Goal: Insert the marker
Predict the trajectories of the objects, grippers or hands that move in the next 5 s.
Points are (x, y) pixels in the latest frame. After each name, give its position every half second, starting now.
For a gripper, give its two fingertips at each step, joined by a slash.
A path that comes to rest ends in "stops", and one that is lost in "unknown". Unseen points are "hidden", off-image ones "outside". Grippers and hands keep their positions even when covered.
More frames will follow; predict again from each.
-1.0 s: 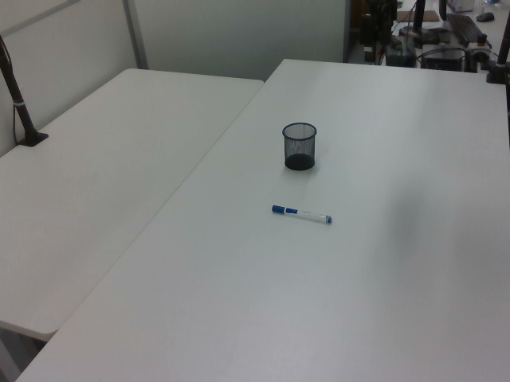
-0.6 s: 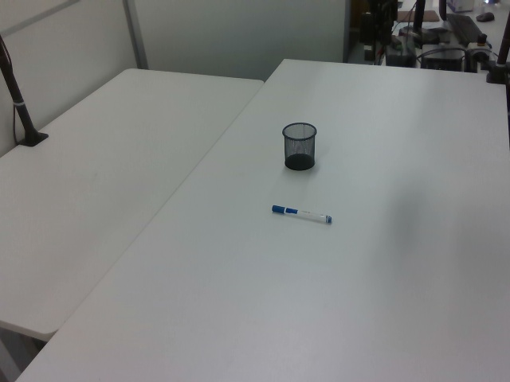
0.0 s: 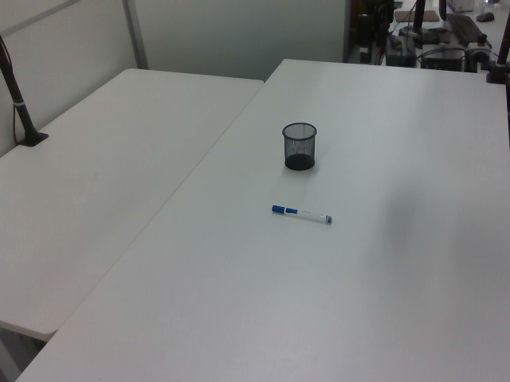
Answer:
blue and white marker: (302, 214) (302, 214) (302, 214) (302, 214) (302, 214) (300, 212) (286, 148) (280, 102) (286, 103) (295, 131) (299, 139)
gripper: (382, 46)/(367, 61) (343, 83)/(331, 99) (310, 151)/(295, 169) (300, 185)/(286, 204) (296, 207)/(288, 220) (291, 211)/(288, 215) (279, 155)/(276, 158) (274, 88)/(270, 90) (280, 95)/(276, 97) (287, 103)/(281, 107) (292, 84)/(270, 95)

